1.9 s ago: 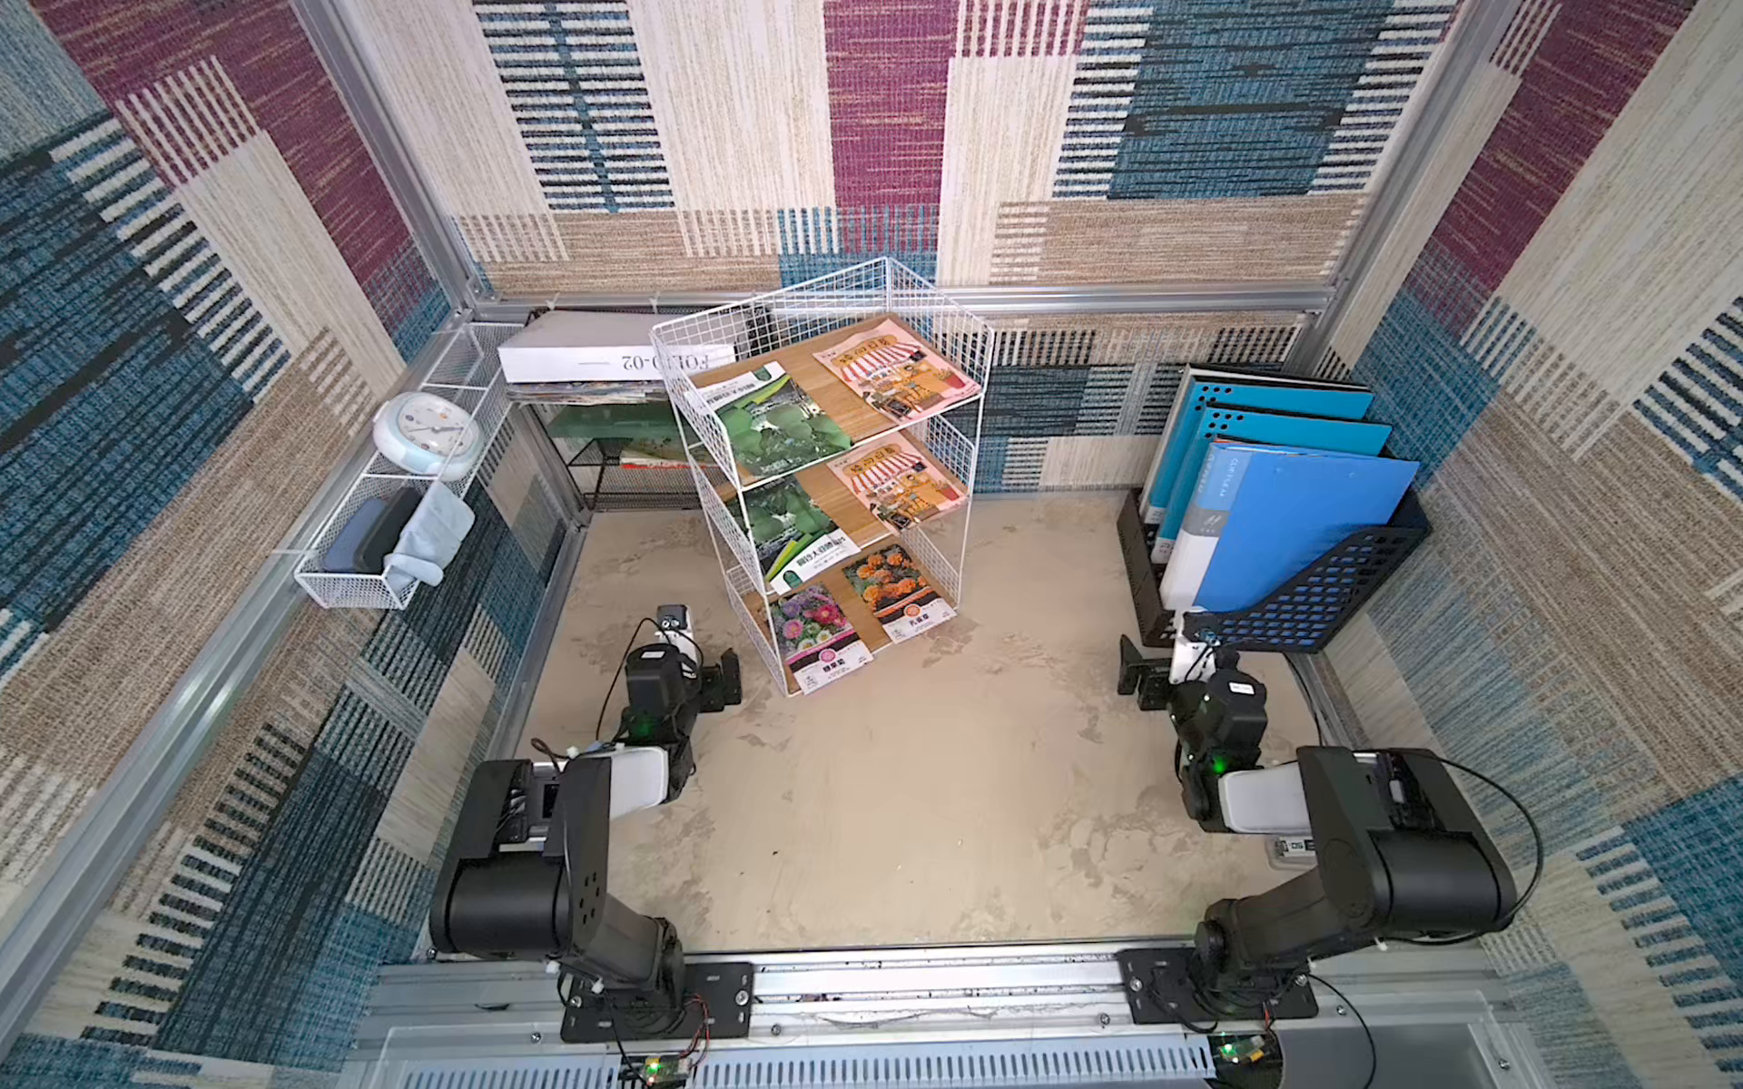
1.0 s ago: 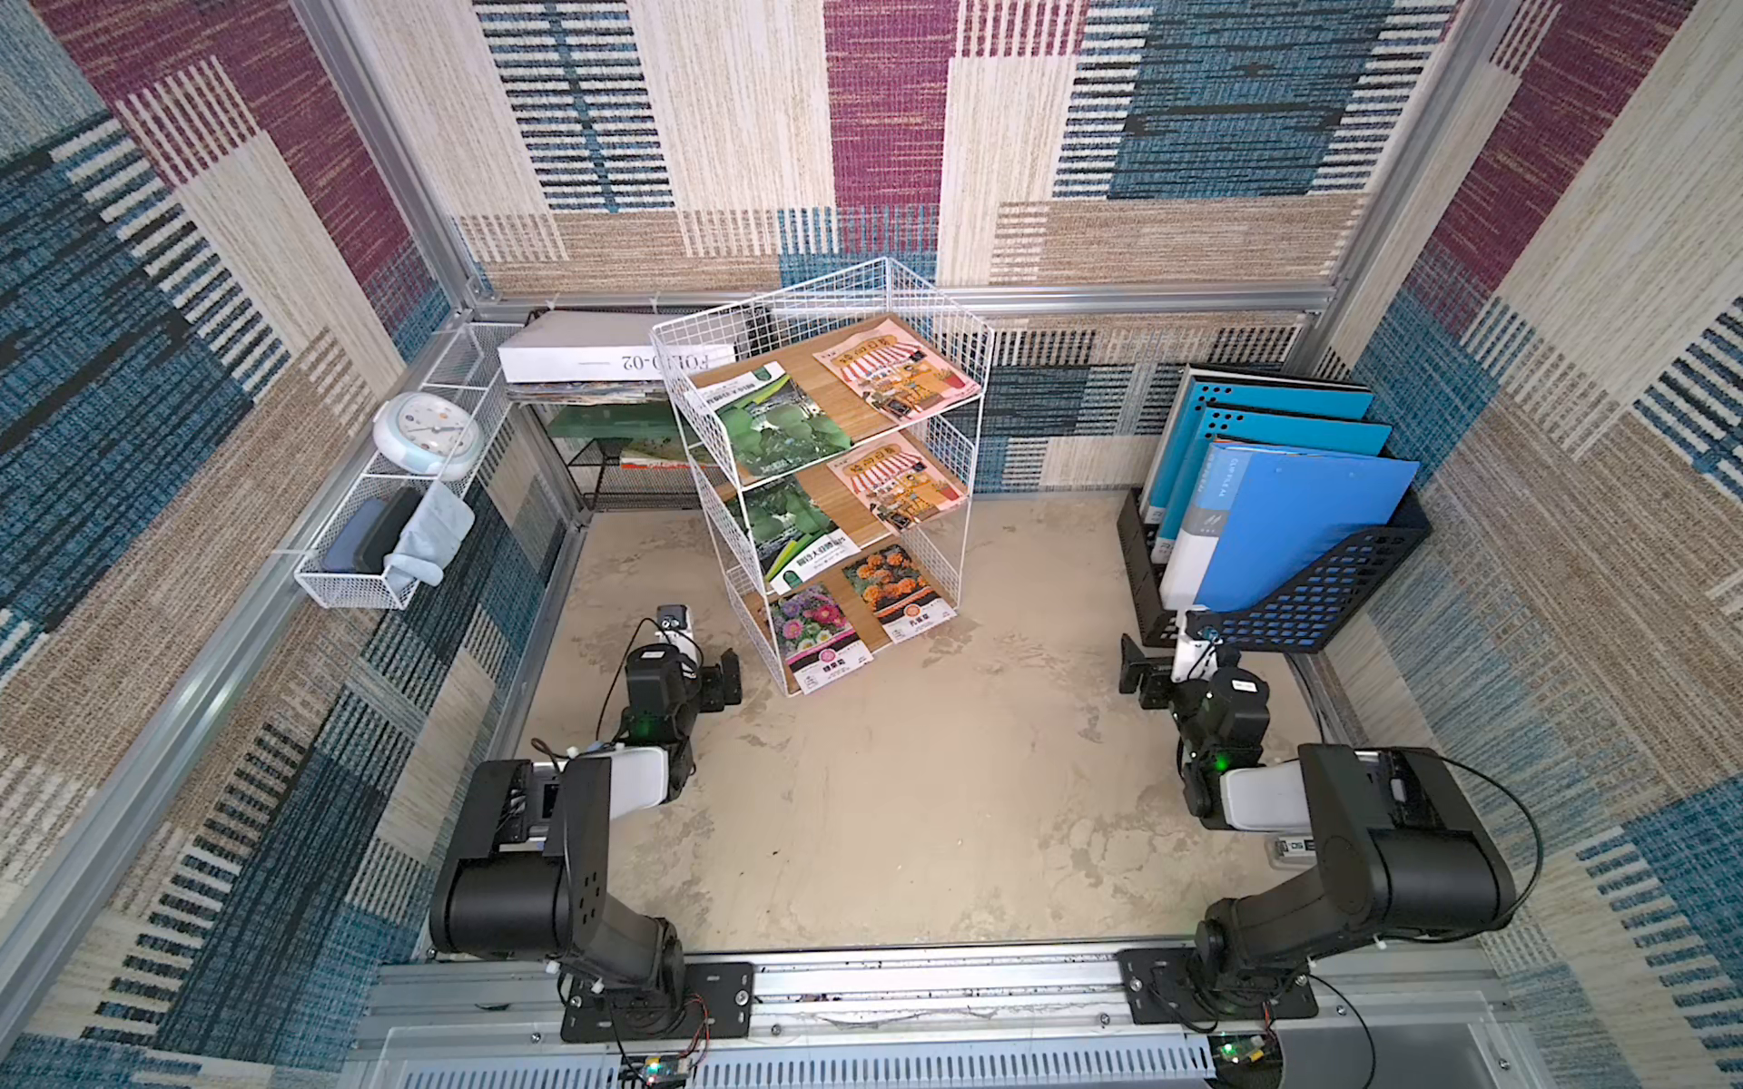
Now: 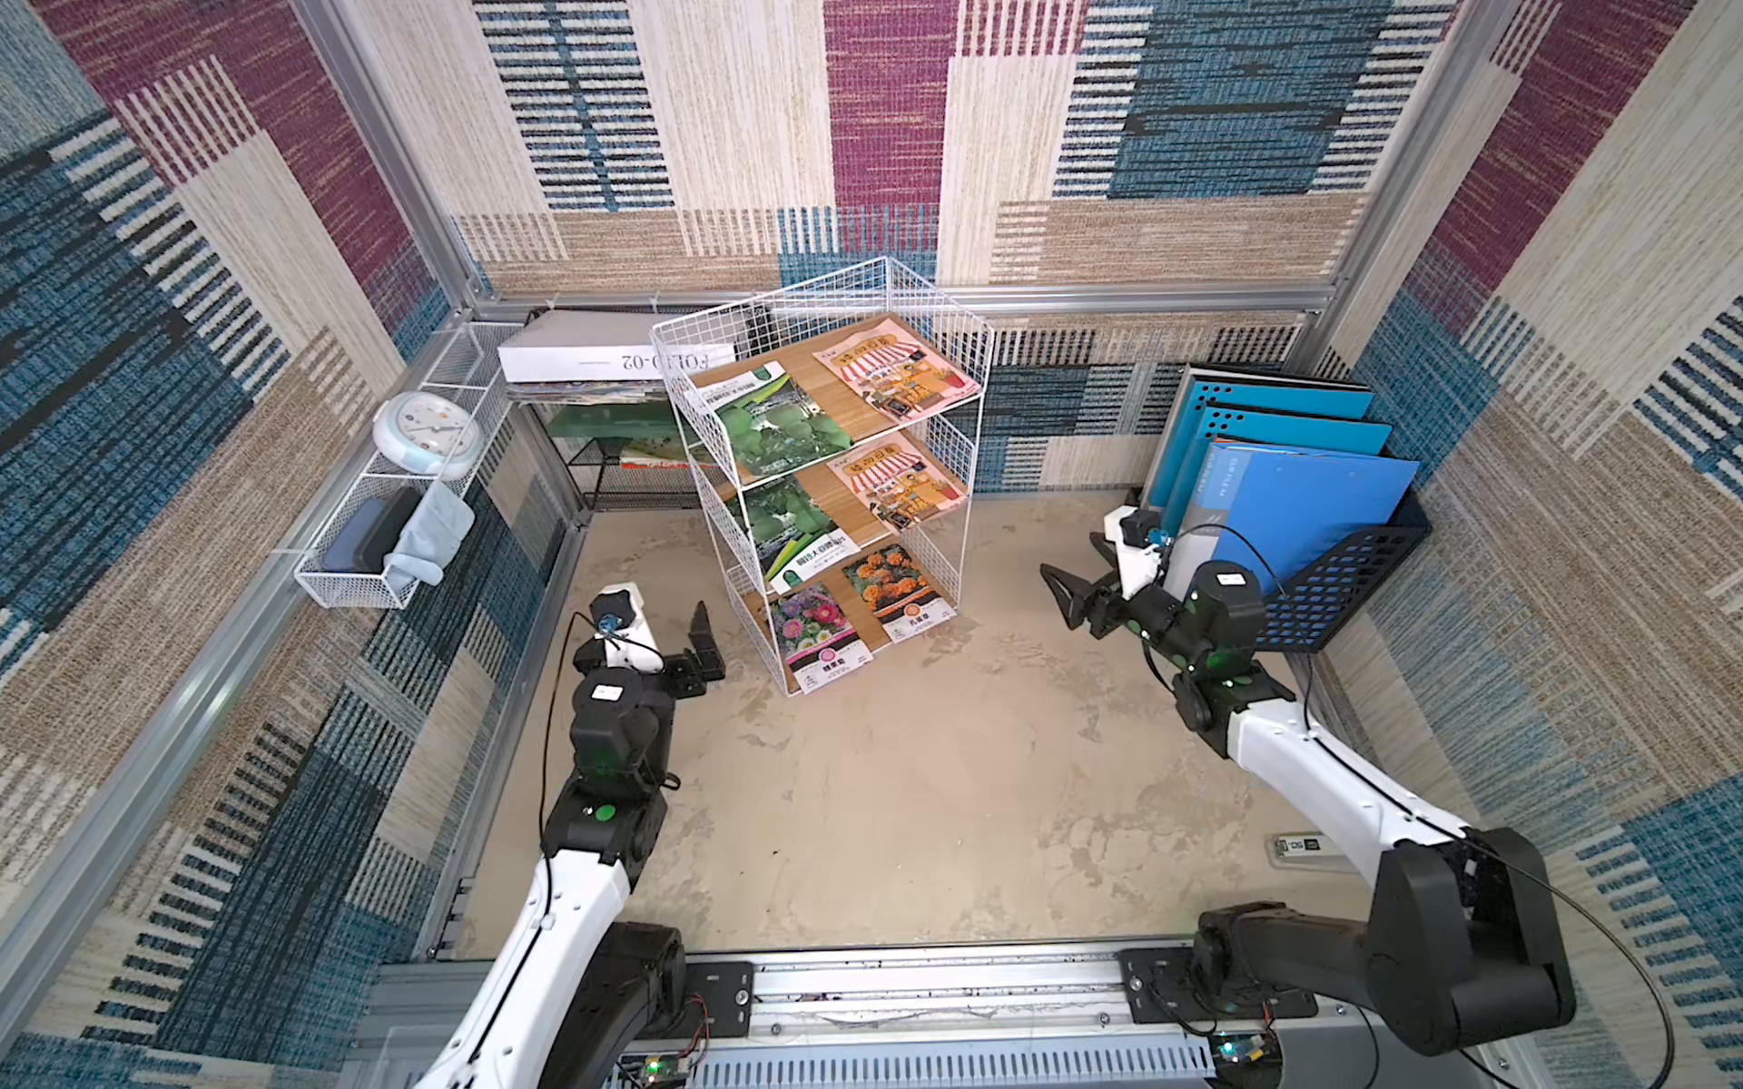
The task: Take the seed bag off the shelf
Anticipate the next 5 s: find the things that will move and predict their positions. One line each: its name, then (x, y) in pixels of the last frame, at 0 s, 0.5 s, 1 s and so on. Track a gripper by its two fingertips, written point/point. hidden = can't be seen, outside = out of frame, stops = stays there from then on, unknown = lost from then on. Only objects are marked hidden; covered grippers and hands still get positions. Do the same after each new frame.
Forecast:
white wire shelf with wooden tiers: (831, 468) (831, 468) (831, 468) (831, 468) (831, 468) (831, 477) (853, 488) (931, 478) (948, 461) stops
orange seed bag with striped awning: (896, 368) (896, 368) (896, 368) (896, 368) (896, 368) (896, 378) (920, 394) (1001, 402) (1016, 390) stops
green seed bag: (771, 422) (771, 422) (771, 422) (771, 422) (771, 422) (771, 434) (790, 444) (855, 419) (871, 398) stops
orange seed bag with striped awning: (899, 482) (899, 482) (899, 482) (899, 482) (899, 482) (899, 492) (918, 508) (983, 512) (995, 499) stops
robot's left gripper: (622, 618)/(702, 606) (678, 627)/(764, 630) (676, 622)/(765, 629) (671, 614)/(761, 621) (674, 613)/(764, 621) (675, 613)/(765, 622) (678, 618)/(767, 627) (689, 628)/(776, 639) stops
robot's right gripper: (1048, 566)/(1096, 538) (998, 501)/(1034, 467) (960, 469)/(984, 440) (942, 467)/(958, 449) (948, 455)/(955, 449) (949, 448)/(951, 446) (976, 474)/(979, 472) (1055, 499)/(1059, 499) (1069, 488)/(1073, 488) stops

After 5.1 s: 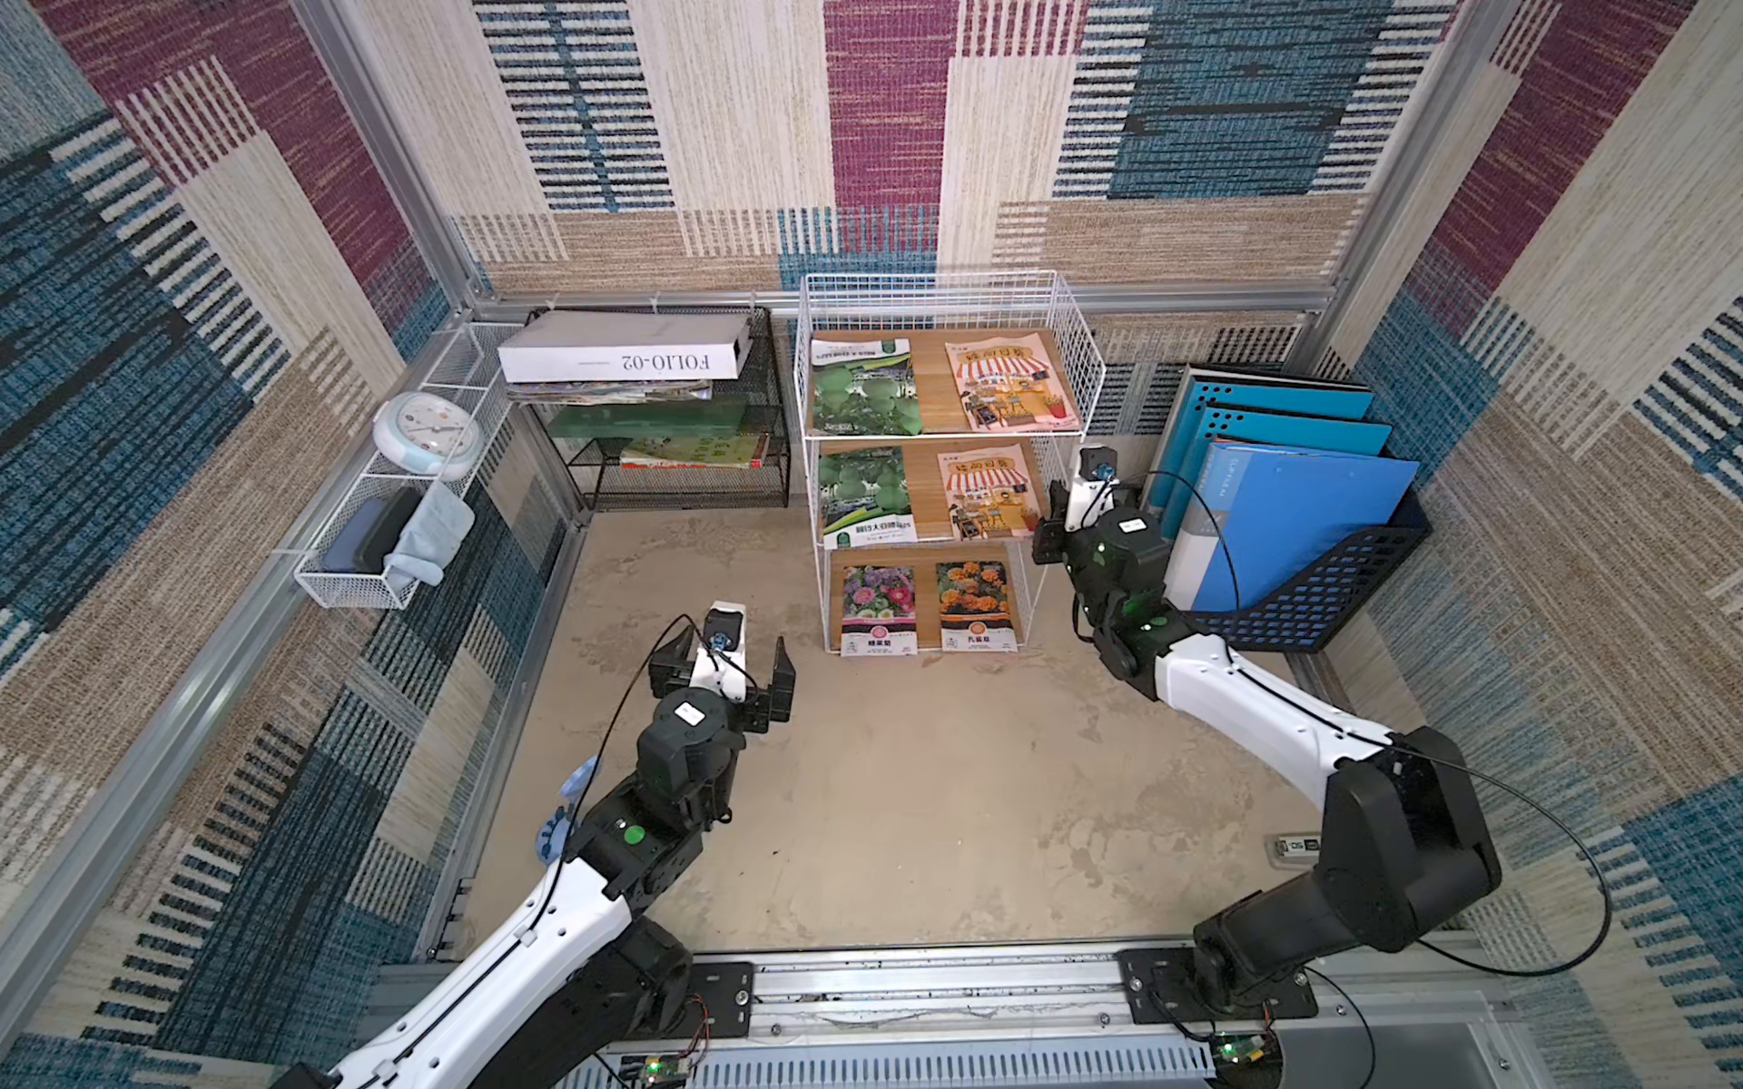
robot's left gripper: (693, 629)/(779, 640) (693, 629)/(779, 640) (703, 612)/(790, 628) (730, 604)/(815, 639) (813, 584)/(884, 636) (814, 583)/(887, 629) (807, 585)/(882, 628) (799, 584)/(875, 627) (796, 584)/(873, 627) (798, 573)/(875, 615) (862, 521)/(933, 539)
robot's right gripper: (1055, 484)/(1060, 483) (1042, 477)/(1075, 475) (1049, 481)/(1103, 478) (1051, 538)/(1106, 509) (986, 472)/(1024, 425) (971, 457)/(995, 415) (968, 452)/(988, 416) (969, 439)/(986, 410) (971, 430)/(982, 411) (980, 426)/(981, 424) (1002, 454)/(1004, 452)

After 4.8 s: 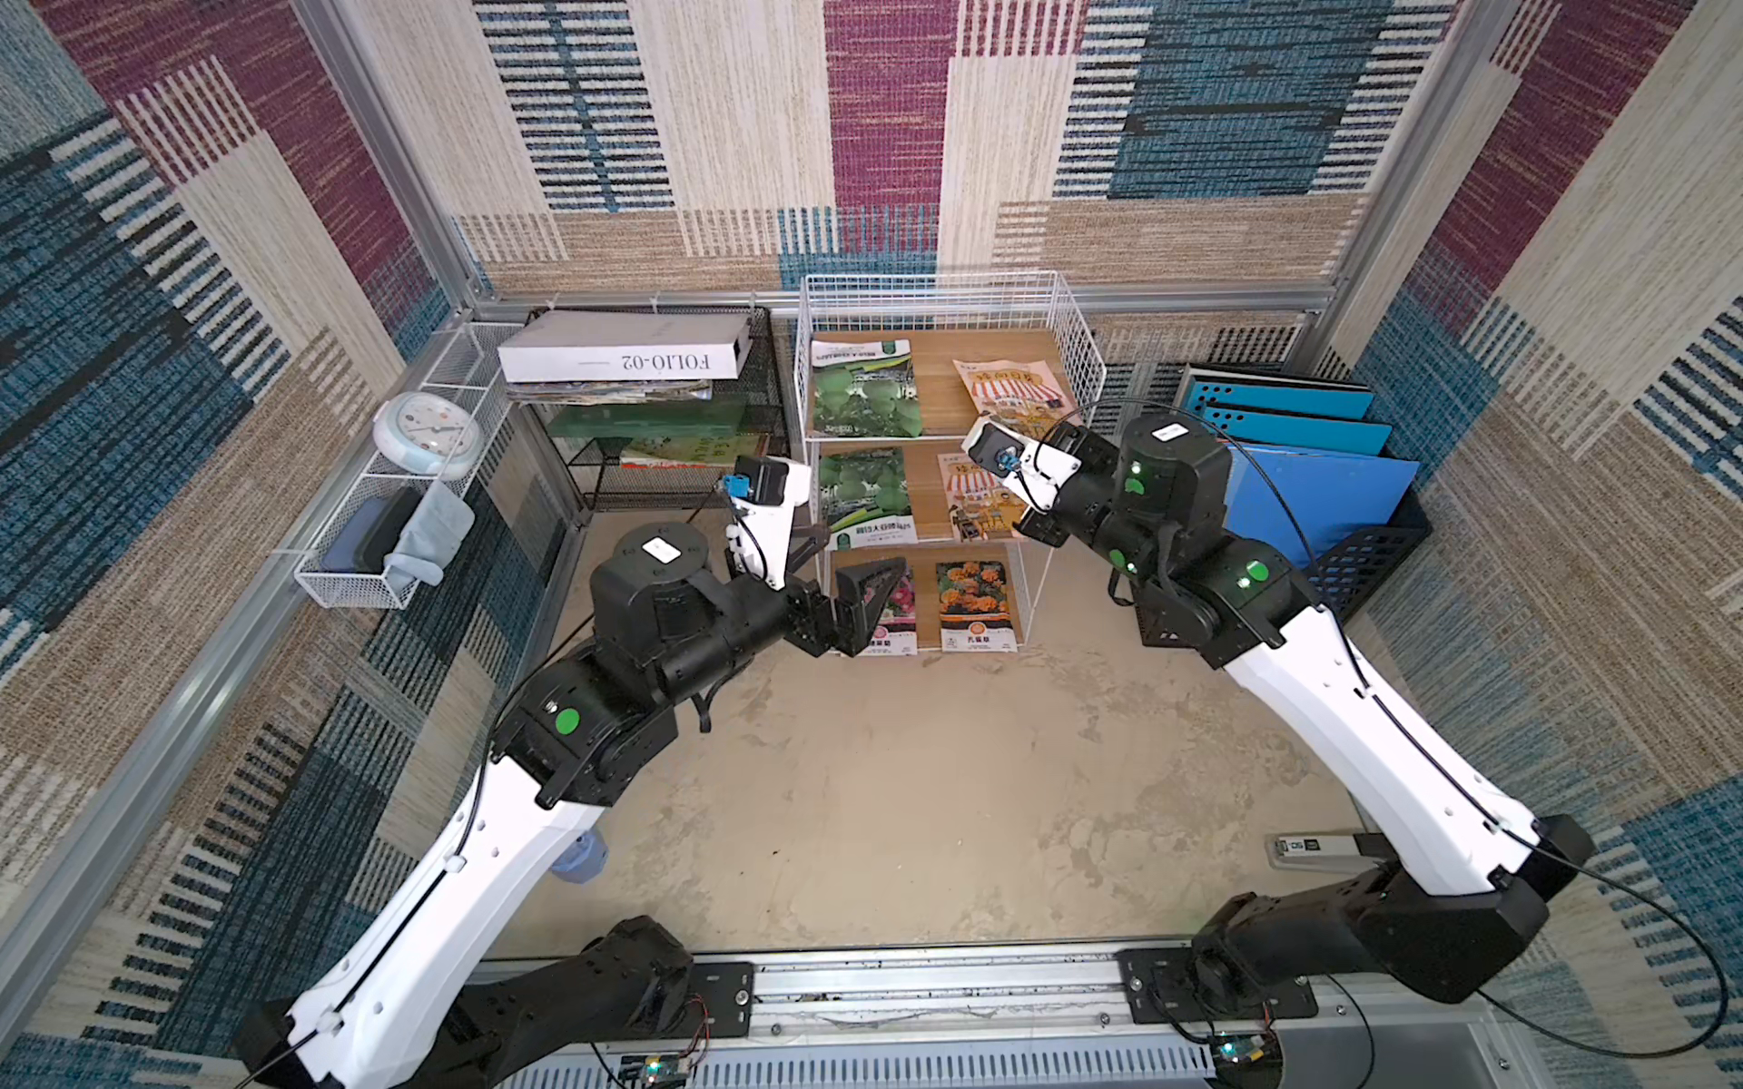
orange seed bag with striped awning: (1021, 406) (1008, 425) (1006, 431) (1005, 437) (1008, 438) (1019, 441) (1024, 466) (1077, 596) (1130, 727) (1164, 747) (1173, 762)
robot's left gripper: (826, 535)/(901, 567) (905, 504)/(970, 496) (941, 492)/(995, 463) (973, 459)/(1000, 439) (983, 450)/(999, 437) (996, 445)/(998, 443) (995, 470)/(997, 468) (1035, 620)/(1038, 620) (1111, 729)/(1113, 729) (1155, 742)/(1158, 742) (1159, 765)/(1162, 764)
robot's right gripper: (1000, 445)/(1002, 442) (995, 478)/(997, 475) (1003, 493)/(1004, 491) (999, 496)/(1001, 494) (997, 499)/(998, 496) (999, 506)/(1003, 500) (1056, 550)/(1126, 496) (1105, 510)/(1185, 483) (1100, 517)/(1175, 496) (1076, 572)/(1143, 552) (1079, 584)/(1146, 566)

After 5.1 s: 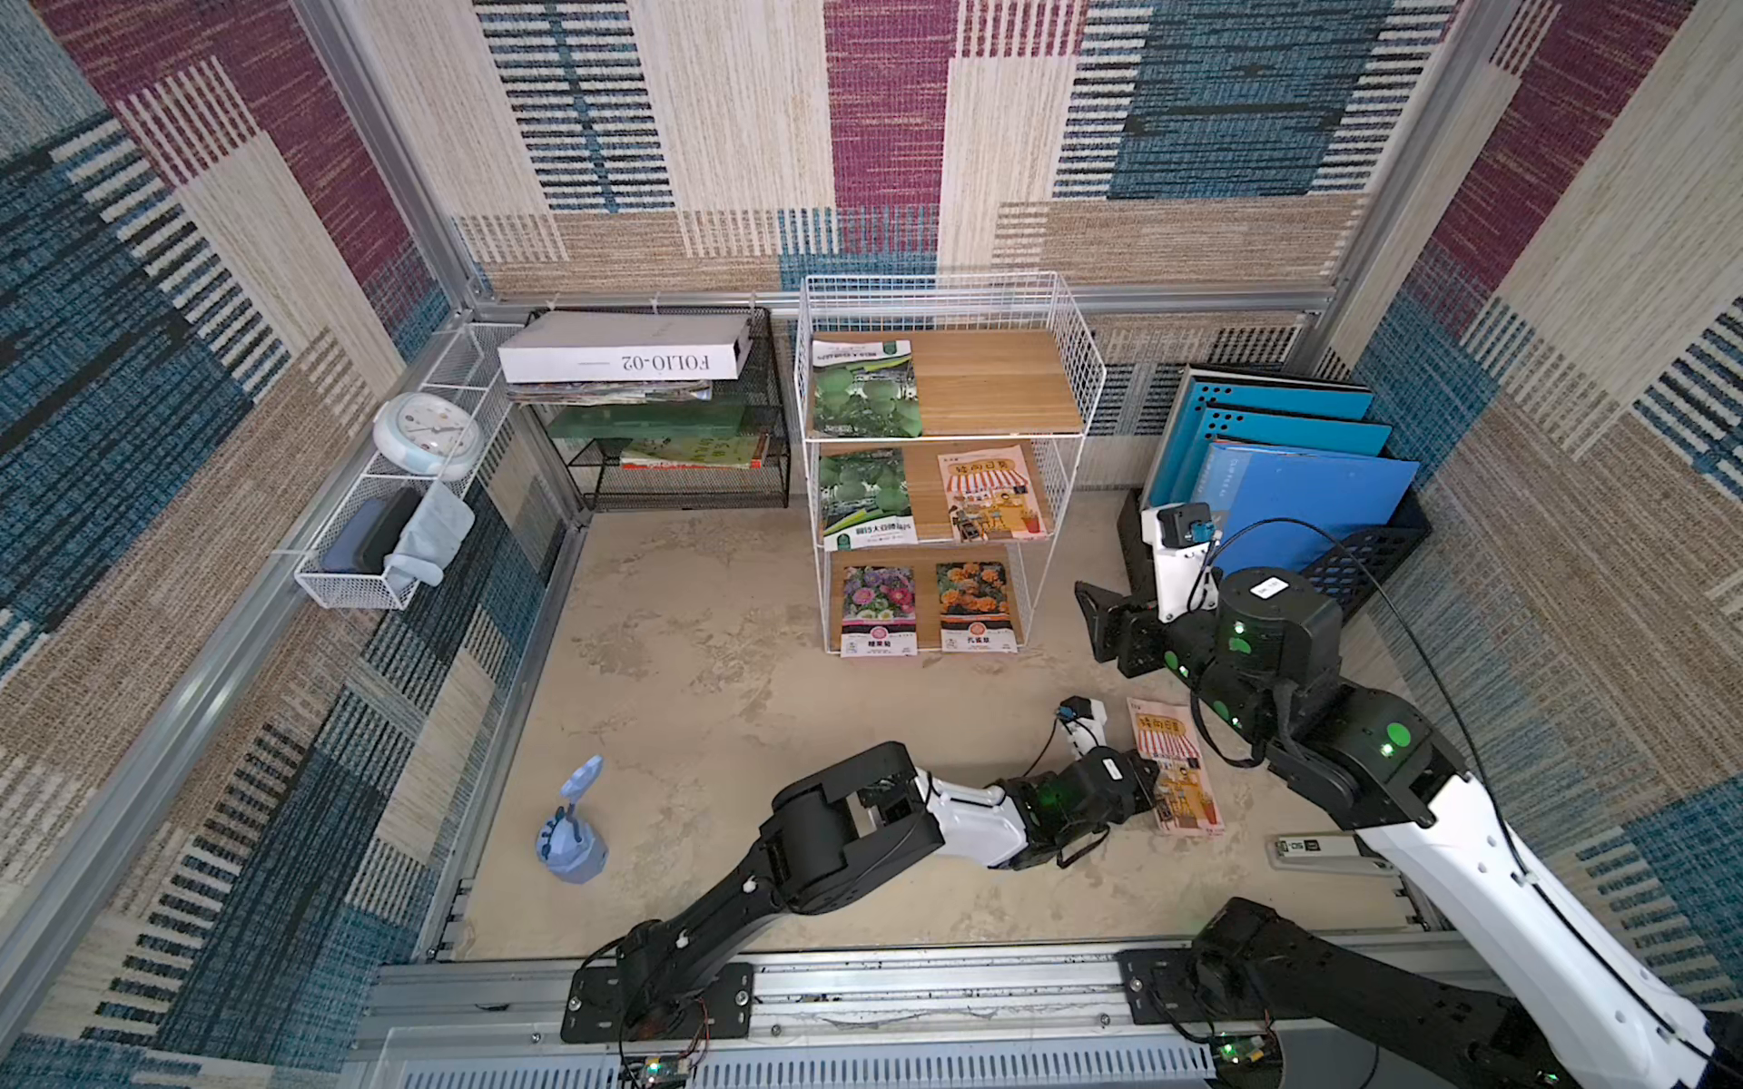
green seed bag: (863, 387) (863, 387) (863, 387) (863, 387) (863, 387) (863, 387) (863, 387) (863, 384) (871, 384) (887, 395) (911, 424)
robot's left gripper: (1157, 768)/(1160, 768) (1145, 783)/(1148, 782) (1136, 784)/(1183, 771) (1037, 782)/(1101, 771) (907, 683)/(980, 678) (842, 637)/(896, 623) (836, 614)/(879, 593) (822, 616)/(864, 594) (815, 616)/(858, 595) (812, 606)/(853, 585) (809, 531)/(846, 497)
robot's right gripper: (1078, 586)/(1145, 567) (1080, 588)/(1147, 569) (1082, 588)/(1150, 569) (1089, 569)/(1158, 549) (1014, 524)/(1059, 481) (920, 470)/(944, 422) (865, 462)/(882, 419) (866, 457)/(879, 422) (868, 437)/(873, 426) (880, 440)/(881, 437) (915, 482)/(917, 479)

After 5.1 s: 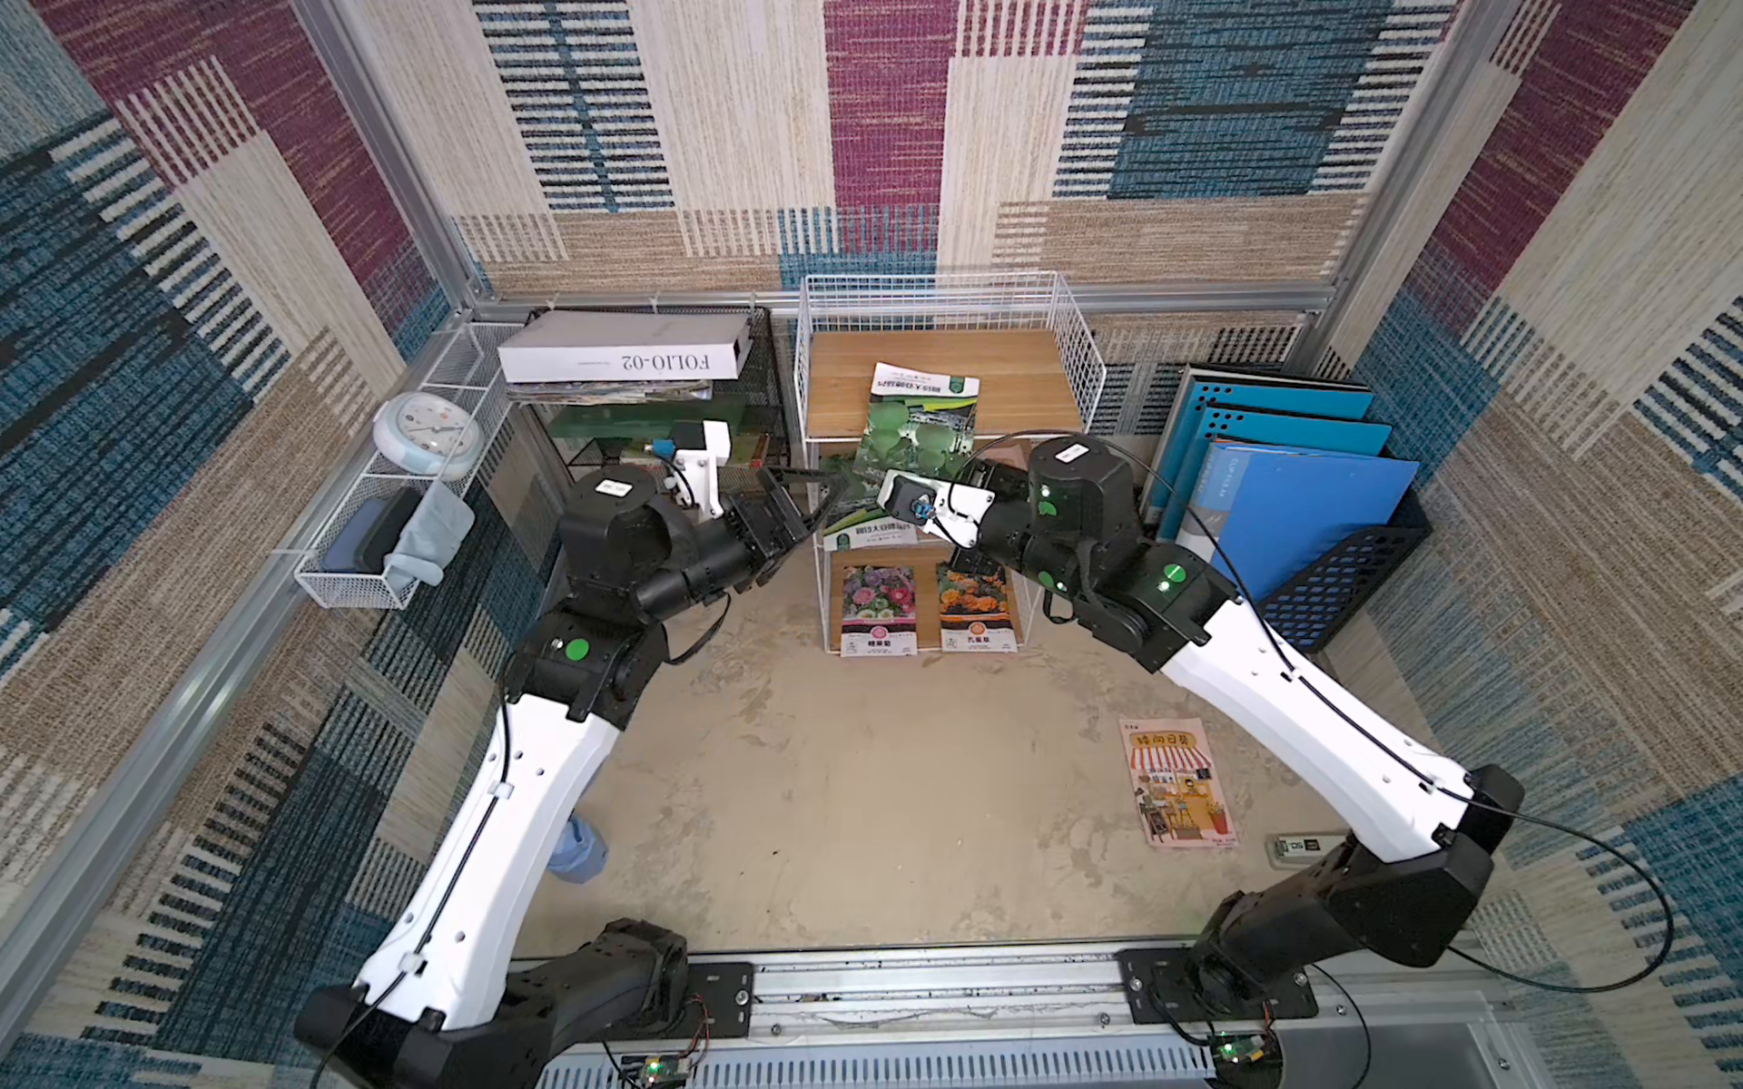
green seed bag: (915, 430) (896, 455) (882, 466) (882, 459) (895, 493) (962, 618) (1039, 734) (1079, 767) (1084, 779) stops
robot's left gripper: (811, 520)/(844, 480) (841, 478)/(868, 431) (859, 470)/(871, 442) (865, 463)/(866, 461) (868, 479)/(869, 477) (945, 633)/(947, 632) (1025, 734)/(1028, 734) (1068, 769)/(1071, 769) (1073, 784)/(1075, 783) stops
robot's right gripper: (918, 488)/(919, 485) (905, 505)/(906, 502) (895, 524)/(896, 521) (893, 527)/(894, 524) (918, 590)/(950, 504) (972, 595)/(1032, 520) (1029, 565)/(1080, 540) (1046, 620)/(1092, 599) (1052, 624)/(1100, 603) (1051, 625)/(1100, 604) (1055, 639)/(1103, 617)

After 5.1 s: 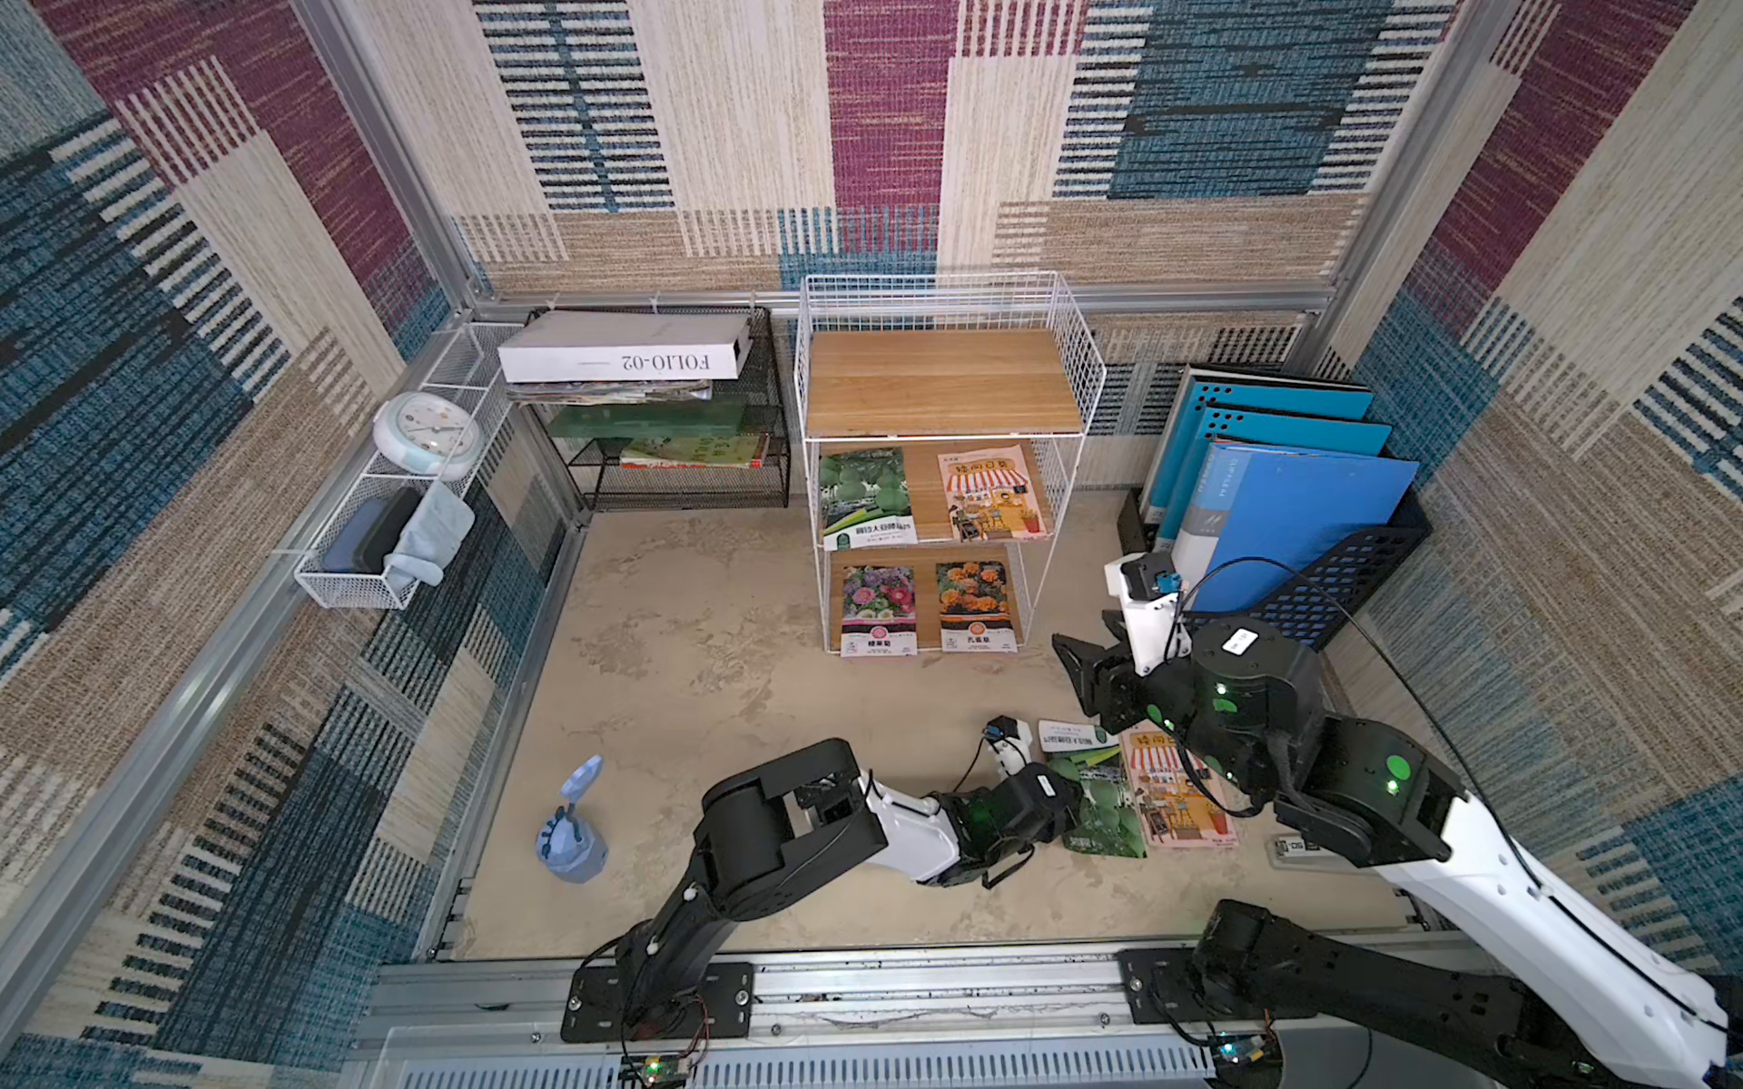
orange seed bag with striped awning: (989, 493) (989, 493) (989, 493) (989, 493) (989, 493) (989, 493) (992, 498) (989, 520) (977, 546) stops
robot's left gripper: (1068, 794)/(1082, 790) (1046, 793)/(1089, 778) (989, 781)/(1041, 771) (871, 696)/(934, 686) (877, 654)/(923, 633) (874, 645)/(915, 621) (879, 646)/(918, 618) (894, 622)/(928, 583) (928, 587)/(955, 539) (966, 577)/(973, 564) (971, 575)/(972, 572)
robot's right gripper: (1055, 639)/(1103, 617) (1055, 639)/(1103, 617) (1048, 633)/(1096, 611) (1000, 633)/(1038, 588) (975, 578)/(995, 542) (969, 551)/(982, 525) (971, 532)/(972, 530) (979, 548)/(980, 545) (959, 594)/(960, 592) (959, 598)/(960, 596) (961, 613)/(972, 590)

